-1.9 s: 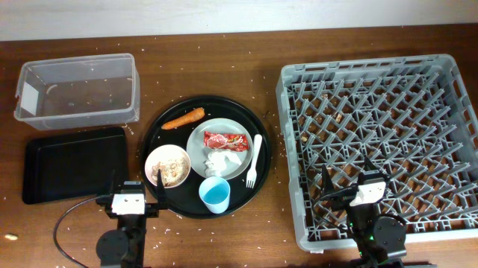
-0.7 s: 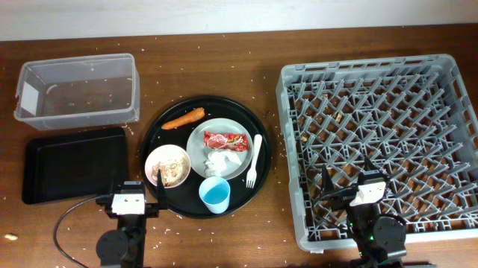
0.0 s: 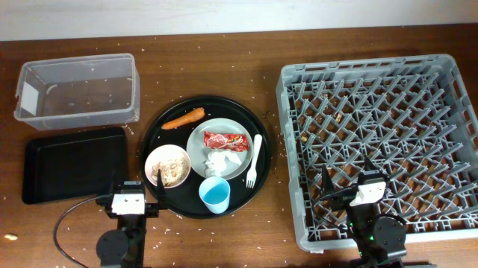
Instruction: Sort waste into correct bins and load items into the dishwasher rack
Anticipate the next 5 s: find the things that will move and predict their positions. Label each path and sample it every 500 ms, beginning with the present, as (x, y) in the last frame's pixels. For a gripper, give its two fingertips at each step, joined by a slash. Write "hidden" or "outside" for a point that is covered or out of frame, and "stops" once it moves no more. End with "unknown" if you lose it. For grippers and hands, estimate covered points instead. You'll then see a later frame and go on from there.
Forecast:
red snack wrapper: (226, 141) (226, 141) (226, 141) (226, 141) (226, 141) (226, 141) (226, 141) (226, 141) (226, 119) (199, 91) (94, 68)
robot's left gripper: (116, 171)/(157, 171) (115, 171)/(157, 171) (112, 168)/(155, 167) (103, 157)/(149, 157) (111, 98)/(156, 104) (123, 76)/(163, 80) (173, 96)/(208, 106) (202, 130)/(229, 147) (217, 139)/(221, 142) (203, 74)/(203, 74) (80, 79)/(91, 76)
robot's right gripper: (325, 166)/(363, 159) (325, 166)/(363, 159) (326, 163)/(365, 157) (333, 160)/(375, 150) (336, 146)/(381, 136) (311, 109)/(349, 99) (300, 118)/(336, 107) (329, 125)/(372, 116) (327, 124)/(368, 116) stops

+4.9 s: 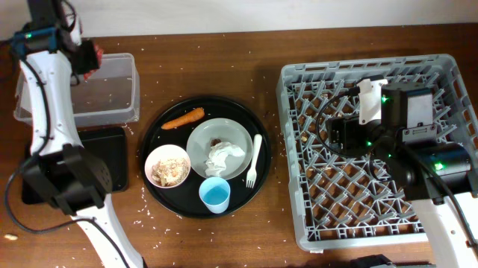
red snack wrapper: (91, 63) (105, 90) (108, 95) stops
crumpled white napkin: (222, 157) (222, 157) (222, 157) (222, 157) (222, 157) (222, 157) (222, 159) (205, 109) (161, 79) (116, 80) (121, 83)
brown food lump: (217, 144) (217, 144) (217, 144) (217, 144) hidden hidden hidden hidden (226, 156) stops
robot's left gripper: (86, 68)/(87, 68) (95, 67)/(130, 63) (189, 80)/(217, 99) (201, 129)/(226, 145) (216, 146)/(229, 157) (222, 136)/(228, 141) (223, 145)/(236, 157) (229, 138)/(229, 138) (135, 36)/(135, 36) (91, 68)/(125, 62) (119, 62)/(158, 60)

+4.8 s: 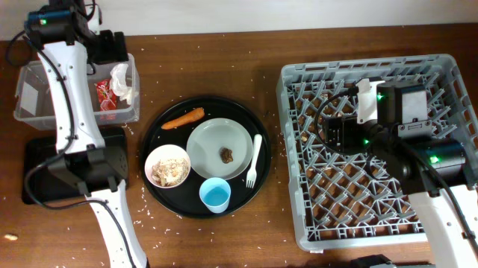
orange carrot: (184, 118) hidden hidden hidden hidden hidden hidden (181, 108) (175, 81) (109, 70) (66, 144)
robot's left gripper: (89, 62)/(127, 55) (165, 82)/(203, 88) (186, 134)/(220, 143) (187, 141)/(220, 150) (193, 143)/(224, 152) (178, 105)/(208, 117) (172, 107)/(190, 119) (180, 120)/(186, 124) (177, 94)/(180, 95) (117, 55)/(122, 55) (60, 159)/(64, 155)
robot's right gripper: (325, 126)/(366, 121) (325, 128)/(366, 123) (324, 125)/(365, 122) (324, 128)/(365, 125) (320, 131)/(359, 128) (320, 131)/(359, 128) (320, 131)/(359, 128) (319, 131)/(359, 128) (319, 131)/(359, 129) (317, 133)/(355, 130) (316, 133)/(355, 130)

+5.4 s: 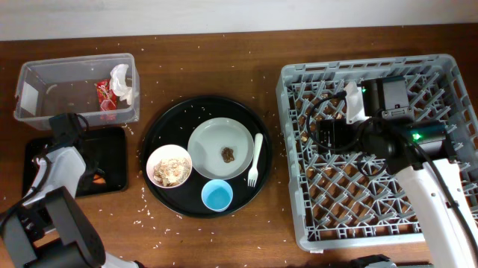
pink bowl: (169, 166) (169, 166) (169, 166) (169, 166) (169, 166) (169, 166) (167, 152) (123, 137) (91, 132) (84, 128) (75, 128)
rice and food scraps: (171, 170) (171, 170) (171, 170) (171, 170) (171, 170) (171, 170) (169, 156) (120, 145) (88, 150) (90, 159) (92, 157)
robot's left gripper: (84, 180)/(88, 170) (88, 128)/(114, 109) (181, 144)/(198, 152) (177, 172)/(195, 178) (183, 174)/(194, 177) (189, 175)/(189, 175) (188, 161)/(188, 161) (133, 134)/(133, 134) (94, 127)/(94, 127) (73, 121)/(73, 121) (57, 126)/(57, 126)

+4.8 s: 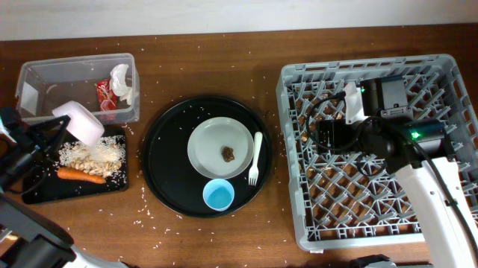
pink bowl: (79, 123) (68, 135) (75, 133) (94, 121) (158, 153) (164, 158) stops
robot's left gripper: (69, 118)/(69, 118) (60, 128)/(60, 128) (64, 126)/(64, 126) (85, 115)/(85, 115) (178, 154)/(178, 154) (184, 160)/(184, 160) (176, 147)/(194, 149) (158, 95)/(183, 94) (75, 83)/(110, 69) (75, 82)/(110, 68) (78, 86)/(113, 71)
robot's right gripper: (315, 136)/(353, 133) (315, 136)/(353, 134) (315, 139)/(353, 136) (315, 138)/(353, 135) (315, 139)/(353, 137) (315, 139)/(353, 137) (314, 137)/(352, 134) (280, 120)/(314, 115) (178, 142)/(203, 135) (184, 150)/(196, 146) (185, 151)/(186, 151)

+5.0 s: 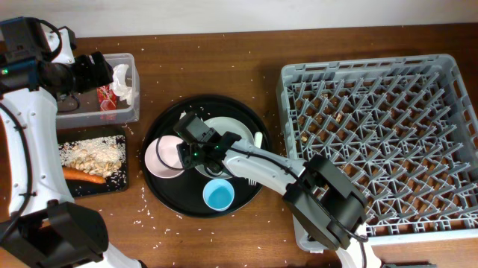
pink bowl: (167, 156) (262, 103) hidden (356, 71) (343, 77) (330, 85) (327, 90) (327, 90) (327, 90) hidden hidden
grey plate: (221, 148) (221, 148) (221, 148) (221, 148) (221, 148) (221, 148) (221, 148) (221, 148) (221, 148) (223, 147) (220, 131)
brown food lump: hidden hidden (228, 154) (228, 154) (228, 154) (228, 154) (228, 154) (228, 154) (228, 154) (229, 154) (227, 140)
robot's left gripper: (78, 86)/(113, 71) (78, 86)/(113, 71) (78, 86)/(113, 71) (78, 86)/(113, 71) (78, 86)/(113, 71) (78, 86)/(113, 71) (78, 86)/(113, 71) (79, 89)/(114, 74) (123, 102)/(153, 92) (190, 143)/(202, 142) (196, 145)/(196, 145)
robot's right gripper: (185, 151)/(186, 151) (191, 128)/(191, 127) (379, 45)/(380, 45) (353, 59)/(354, 59) (346, 66)/(346, 66) (312, 84)/(335, 59) (233, 126)/(264, 105) (231, 119)/(263, 111) (236, 117)/(262, 111) (257, 106)/(286, 103) (258, 107)/(288, 104)

